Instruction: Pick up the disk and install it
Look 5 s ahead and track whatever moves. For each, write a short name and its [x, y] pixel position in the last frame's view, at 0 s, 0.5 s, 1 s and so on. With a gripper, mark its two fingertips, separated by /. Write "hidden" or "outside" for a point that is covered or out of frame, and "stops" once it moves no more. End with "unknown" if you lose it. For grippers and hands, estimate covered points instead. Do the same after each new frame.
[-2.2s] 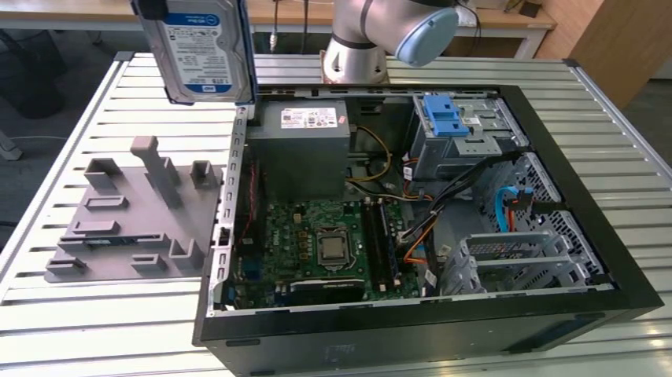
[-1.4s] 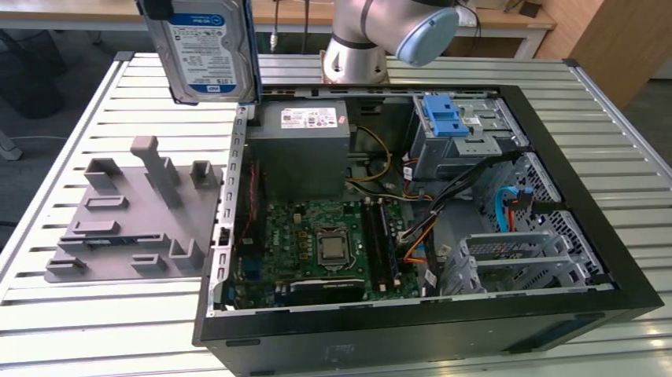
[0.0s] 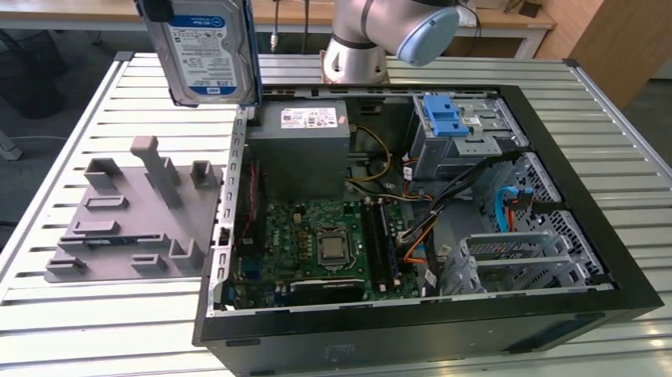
hard disk in blue caddy: [207, 46] [208, 49] [209, 51] [211, 53] [214, 55] [219, 56] [226, 57] [232, 57] [236, 59] [240, 61] [246, 62]
gripper: [170, 8]/[164, 21] [169, 11]/[163, 23] [171, 13]/[165, 26] [172, 15]/[166, 28] [176, 17]/[169, 30] [182, 18]/[176, 31] [191, 18]/[185, 31] [195, 18]/[190, 31] [199, 20]/[194, 34] [204, 23]/[199, 36] [211, 24]/[206, 38]

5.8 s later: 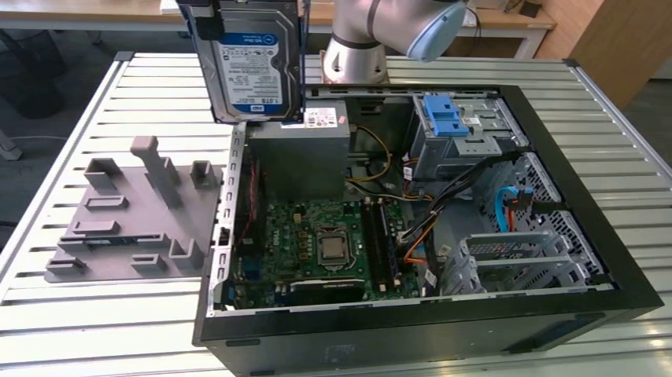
hard disk in blue caddy: [254, 64] [260, 64] [267, 65] [275, 65] [284, 66] [288, 66] [291, 68] [294, 70] [298, 72] [303, 74] [309, 78]
gripper: [218, 25]/[214, 39] [225, 26]/[220, 39] [233, 26]/[229, 40] [241, 27]/[238, 40] [250, 27]/[247, 41] [256, 28]/[253, 41] [258, 29]/[256, 43] [261, 32]/[258, 46] [265, 33]/[263, 47] [271, 36]/[269, 50] [276, 39]/[275, 53]

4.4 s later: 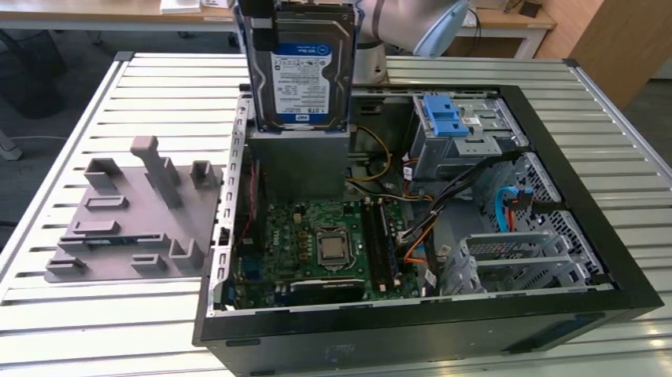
hard disk in blue caddy: [301, 73] [308, 77] [315, 80] [321, 82] [328, 84] [335, 87] [341, 89] [348, 90] [356, 91] [364, 92] [371, 93]
gripper: [269, 35]/[268, 49] [275, 38]/[274, 53] [281, 42]/[280, 56] [287, 45]/[286, 60] [294, 47]/[294, 62] [301, 49]/[301, 64] [309, 50]/[309, 65] [316, 51]/[317, 67] [324, 52]/[325, 68] [332, 53]/[333, 69] [339, 54]/[341, 70]

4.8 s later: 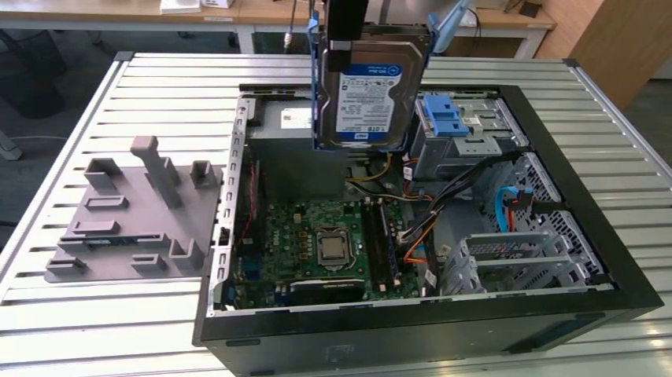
hard disk in blue caddy: [369, 92] [375, 93] [382, 94] [384, 94] [384, 95] [385, 95] [385, 95] [386, 97] [389, 100] [393, 104] [394, 108]
gripper: [336, 54]/[338, 69] [343, 55]/[345, 70] [351, 56]/[353, 71] [355, 56]/[357, 71] [355, 56]/[357, 72] [355, 56]/[357, 72] [355, 56]/[357, 72] [355, 57]/[358, 73] [357, 62]/[359, 78] [360, 65]/[362, 81] [361, 67]/[363, 83]

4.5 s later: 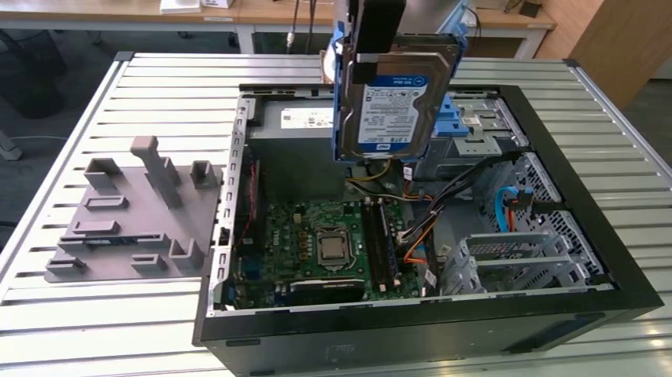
hard disk in blue caddy: [393, 104] [394, 108] [395, 113] [397, 118] [398, 122] [399, 125] [403, 127] [410, 128] [411, 130] [414, 133] [416, 139]
gripper: [360, 65]/[362, 81] [361, 67]/[363, 83] [362, 71]/[365, 88] [363, 76]/[366, 94] [364, 83]/[367, 101] [365, 87]/[368, 106] [366, 87]/[369, 106] [375, 87]/[379, 106] [379, 88]/[383, 107] [380, 92]/[384, 112] [381, 98]/[385, 118]

